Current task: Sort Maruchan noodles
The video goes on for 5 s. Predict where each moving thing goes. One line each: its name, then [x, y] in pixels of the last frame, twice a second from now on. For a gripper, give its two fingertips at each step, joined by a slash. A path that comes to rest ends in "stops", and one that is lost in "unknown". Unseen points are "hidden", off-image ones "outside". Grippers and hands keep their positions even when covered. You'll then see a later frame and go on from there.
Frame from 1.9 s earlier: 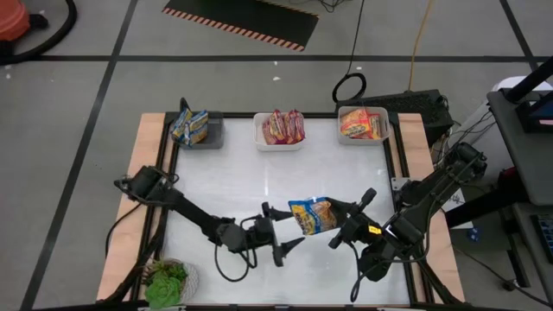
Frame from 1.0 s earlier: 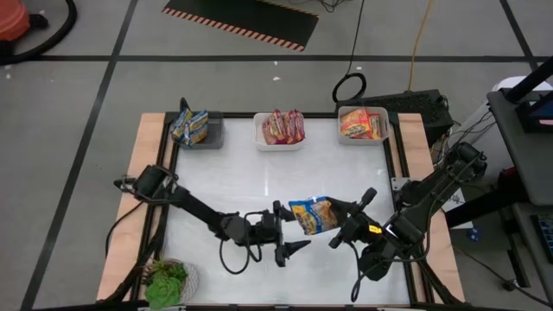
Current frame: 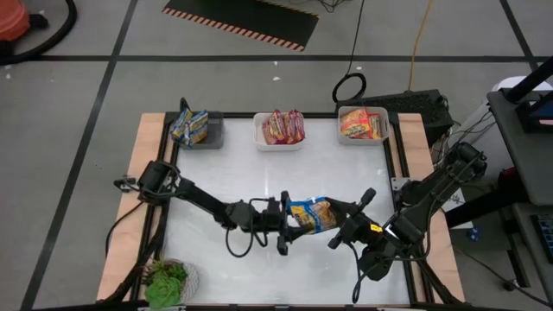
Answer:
blue noodle packet: [314, 215] [314, 214] [312, 211] [300, 186] [281, 150] [273, 133] [262, 126] [231, 116] [209, 117] [205, 121] [206, 125]
robot's left gripper: [314, 214]/[314, 229] [313, 215]/[314, 222] [313, 213]/[313, 221] [298, 186]/[299, 194] [274, 151]/[277, 156] [270, 136]/[273, 140] [261, 131]/[265, 134] [232, 120]/[239, 123] [204, 115]/[211, 116] [205, 120]/[212, 122] [209, 123]/[215, 126]
robot's right gripper: [326, 197]/[326, 197] [327, 195]/[327, 195] [332, 198]/[337, 191] [339, 191]/[347, 181] [337, 196]/[341, 184] [333, 218]/[333, 206] [330, 205]/[330, 204] stops

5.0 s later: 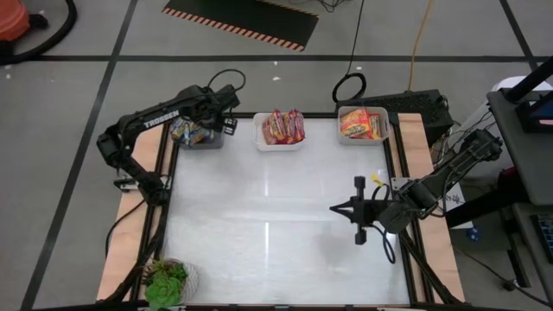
robot's left gripper: [209, 123]/[215, 126] [205, 124]/[212, 126] [200, 121]/[207, 123] [198, 127]/[205, 129] [191, 123]/[207, 128] [199, 117]/[215, 126] [225, 152]/[231, 158] [234, 164]/[234, 164] [235, 168]/[235, 168] [234, 174]/[234, 174] [229, 184]/[229, 184]

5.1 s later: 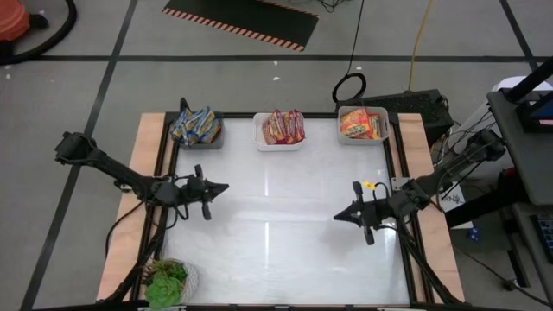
robot's left gripper: [229, 186]/[229, 186] [228, 190]/[228, 190] [227, 191]/[227, 191] [226, 196]/[226, 196] [223, 198]/[223, 199] [222, 195]/[222, 195] [222, 195]/[222, 195] [222, 194]/[222, 194] [221, 193]/[221, 193] [221, 196]/[221, 196] [219, 202]/[219, 202]
robot's right gripper: [334, 217]/[334, 217] [337, 222]/[337, 222] [342, 223]/[342, 223] [341, 214]/[341, 214] [342, 207]/[342, 207] [337, 189]/[337, 189] [340, 189]/[340, 189] [344, 190]/[344, 190] [346, 193]/[346, 193] [348, 191]/[348, 191] [348, 196]/[348, 196]

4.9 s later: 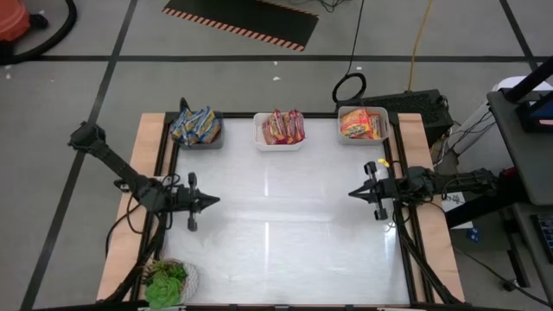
robot's left gripper: [220, 200]/[220, 200] [215, 201]/[215, 202] [213, 193]/[213, 193] [217, 183]/[217, 183] [217, 179]/[217, 179] stops

